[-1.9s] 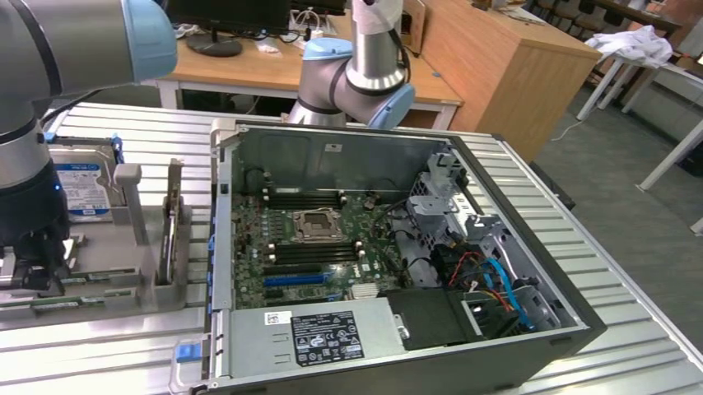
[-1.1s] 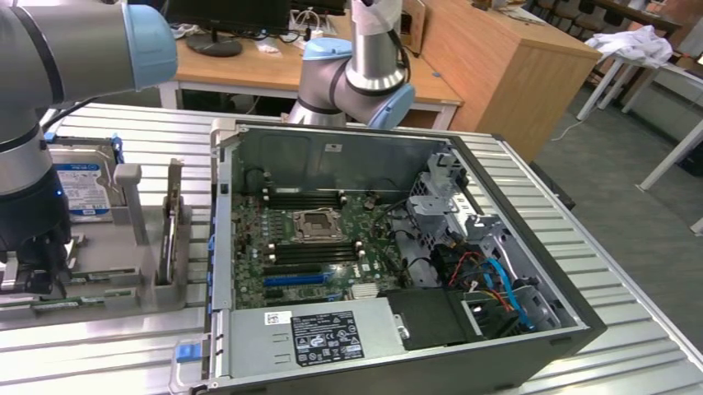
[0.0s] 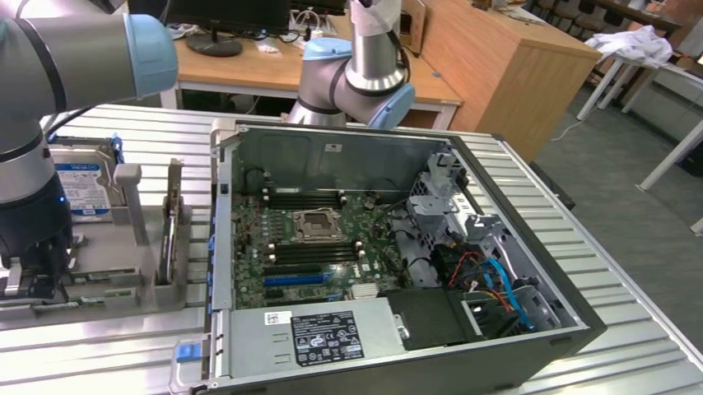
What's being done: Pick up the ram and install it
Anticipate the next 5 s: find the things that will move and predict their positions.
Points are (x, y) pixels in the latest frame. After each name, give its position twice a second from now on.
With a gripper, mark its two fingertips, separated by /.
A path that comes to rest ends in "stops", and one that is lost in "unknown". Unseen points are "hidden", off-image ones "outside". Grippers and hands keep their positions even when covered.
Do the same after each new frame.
gripper: (65, 286)/(60, 300) (66, 288)/(61, 303) (67, 290)/(62, 305) (67, 290)/(62, 305) (68, 291)/(63, 305) (71, 291)/(66, 305) (74, 291)/(69, 305) (78, 291)/(73, 305) (81, 291)/(76, 305) (83, 291)/(79, 305) (87, 290)/(82, 305)

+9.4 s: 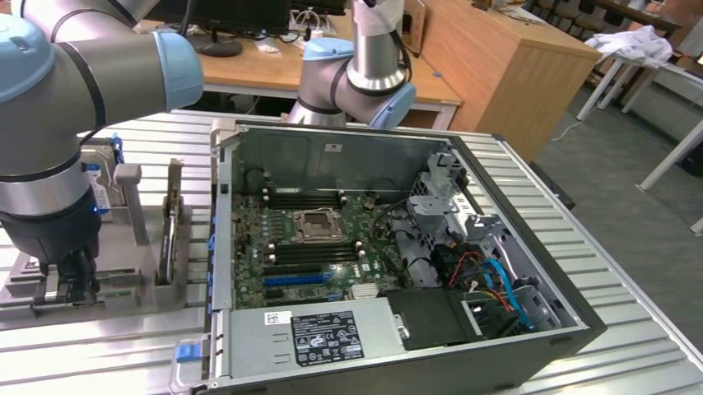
green RAM stick: (66, 302) (66, 302) (66, 302) (66, 302) (66, 302) (66, 302) (66, 301) (65, 301) (63, 297) (60, 294) (57, 288)
gripper: (90, 293)/(87, 302) (90, 293)/(87, 302) (90, 293)/(87, 301) (90, 293)/(87, 301) (89, 295)/(88, 299) (89, 296)/(88, 298) (89, 296)/(88, 298) (88, 295)/(88, 296) (87, 292)/(86, 293) (85, 286)/(84, 288) (82, 279)/(82, 281)

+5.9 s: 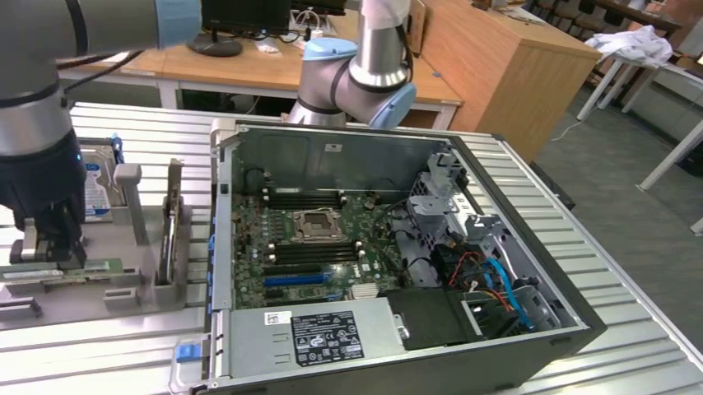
green RAM stick: (51, 272) (46, 261) (42, 250) (39, 238) (35, 226) (32, 215) (29, 206) (26, 198) (23, 192) (24, 192) (30, 192)
gripper: (76, 263)/(75, 264) (72, 253)/(71, 254) (67, 242)/(67, 243) (62, 229)/(62, 231) (58, 217)/(57, 219) (53, 207)/(53, 208) (50, 196)/(49, 198) (46, 188)/(46, 190) (44, 183)/(44, 185) (44, 183)/(44, 185) (50, 183)/(50, 185)

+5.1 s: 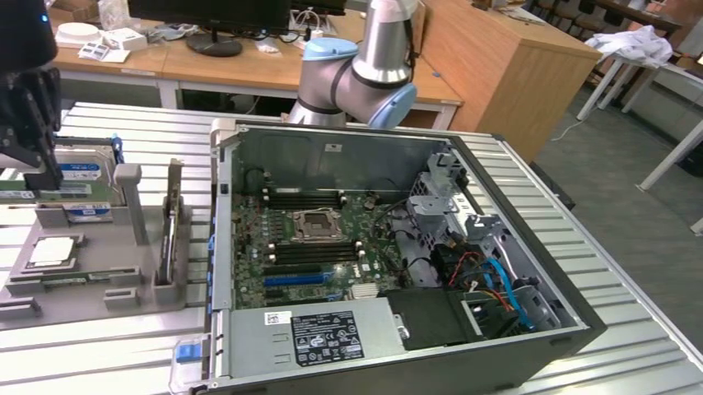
green RAM stick: (31, 192) (43, 192) (57, 192) (75, 192) (99, 193) (139, 193) (158, 193) (177, 193) (196, 193) (214, 194) (230, 194)
gripper: (53, 183)/(53, 185) (67, 184)/(67, 185) (83, 184)/(82, 185) (101, 184)/(101, 185) (119, 185)/(119, 186) (167, 185)/(167, 187) (185, 186)/(185, 187) (203, 186)/(203, 187) (221, 186)/(221, 187) (238, 187)/(238, 188) (254, 187)/(254, 188)

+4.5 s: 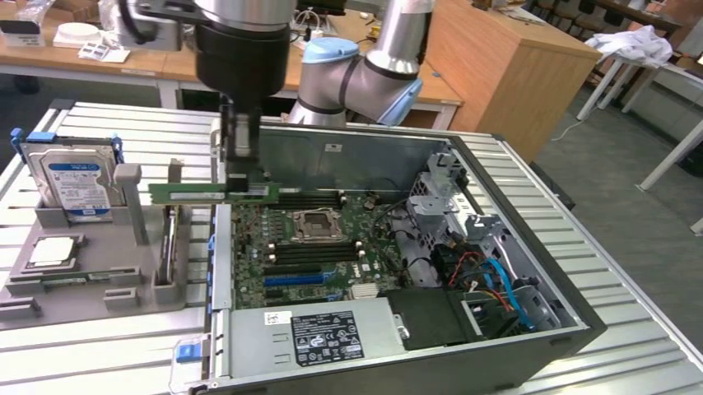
green RAM stick: (214, 194) (230, 194) (246, 194) (263, 194) (275, 195) (288, 195) (301, 195) (313, 195) (324, 195) (331, 195) (336, 195)
gripper: (238, 187)/(238, 188) (254, 187)/(254, 188) (270, 187)/(270, 188) (284, 188)/(285, 189) (297, 188)/(297, 189) (310, 188)/(310, 189) (322, 188)/(322, 189) (334, 189)/(334, 190) (345, 189)/(345, 190) (355, 189)/(355, 190) (364, 189)/(364, 190)

